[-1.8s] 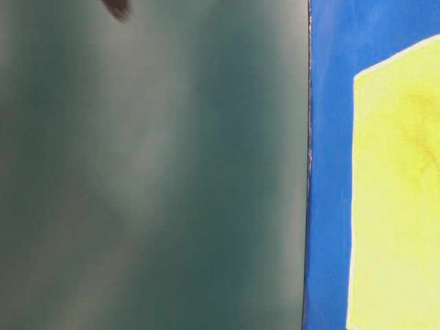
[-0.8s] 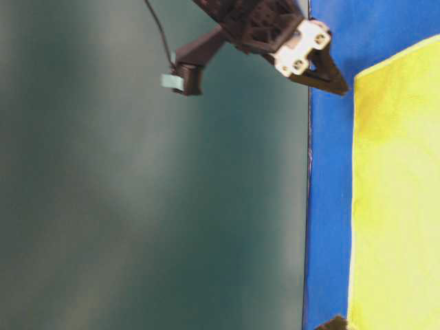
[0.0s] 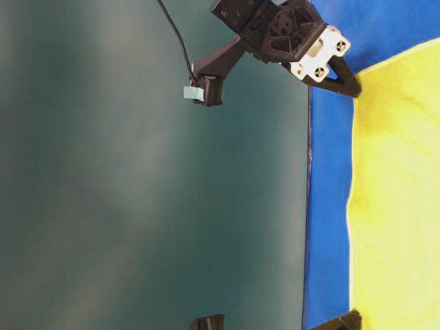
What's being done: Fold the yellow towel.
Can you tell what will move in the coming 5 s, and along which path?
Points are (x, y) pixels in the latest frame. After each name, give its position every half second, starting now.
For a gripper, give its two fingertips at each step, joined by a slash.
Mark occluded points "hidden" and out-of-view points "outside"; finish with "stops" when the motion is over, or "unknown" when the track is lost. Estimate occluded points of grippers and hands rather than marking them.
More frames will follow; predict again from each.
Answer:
yellow towel: (397, 190) (388, 192) (386, 192) (400, 188) (414, 183) (425, 179) (425, 179) (425, 180) (420, 179) (406, 175) (391, 172)
right gripper: (356, 96)/(360, 92) (334, 96)/(338, 92) (329, 97)/(333, 93) (366, 78)/(371, 74) (403, 59)/(409, 55) (427, 45)/(439, 37) (406, 58)/(422, 45) (409, 68)/(416, 61) (415, 63)/(420, 57) (377, 62)/(382, 56) (338, 61)/(342, 55)
left gripper: (355, 311)/(360, 316) (324, 316)/(329, 321) (329, 329)/(333, 329) outside outside outside outside outside outside outside outside

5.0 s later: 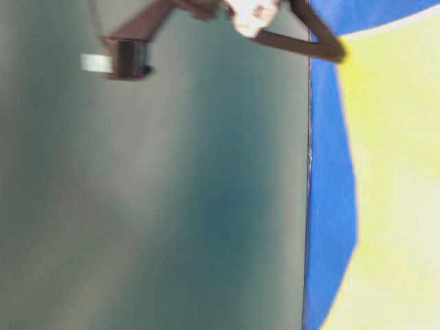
yellow towel: (393, 172) (350, 174) (327, 184) (322, 174) (337, 109) (355, 28) (373, 77) (385, 129) (392, 144) (394, 160) (395, 164)
right gripper: (340, 61)/(344, 55) (259, 61)/(264, 56) (236, 82)/(240, 77) (228, 106)/(232, 102) (220, 110)/(225, 106) (232, 70)/(236, 66) (254, 111)/(258, 107) (267, 153)/(271, 148) (267, 167)/(273, 163) (235, 142)/(240, 138) (214, 113)/(219, 109)
left gripper: outside outside outside (259, 217)/(268, 224) (277, 99)/(288, 106) outside (416, 131)/(428, 140) (420, 140)/(433, 149) (409, 173)/(438, 197) (316, 267)/(328, 282) outside

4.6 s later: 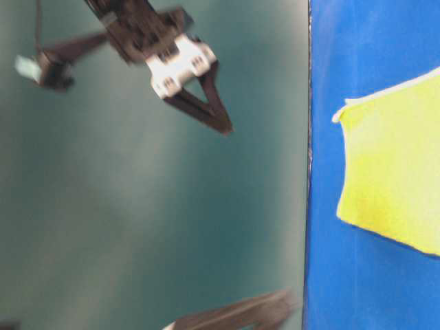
yellow towel: (395, 164) (395, 164) (395, 164) (395, 164) (395, 164) (395, 164) (395, 164) (392, 162) (389, 160) (386, 159) (401, 157)
right gripper: (226, 134)/(231, 130) (210, 107)/(216, 103) (194, 81)/(201, 77) (219, 83)/(225, 79) (289, 115)/(293, 111) (323, 118)/(327, 113) (357, 120)/(361, 115) (349, 115)/(353, 111) (339, 110)/(344, 106) (330, 105)/(336, 100) (378, 99)/(384, 94)
left gripper: (289, 292)/(296, 303) outside outside outside (270, 228)/(276, 233) (310, 212)/(315, 217) (350, 196)/(354, 200) (349, 204)/(355, 209) (347, 212)/(354, 217) (346, 221)/(353, 226) (389, 230)/(394, 238)

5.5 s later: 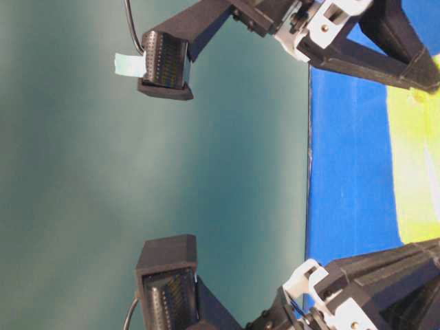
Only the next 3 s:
right gripper: (432, 93)/(439, 87) (423, 91)/(439, 77) outside outside outside outside outside
left gripper: (437, 241)/(439, 251) (439, 234)/(439, 265) outside outside outside outside outside

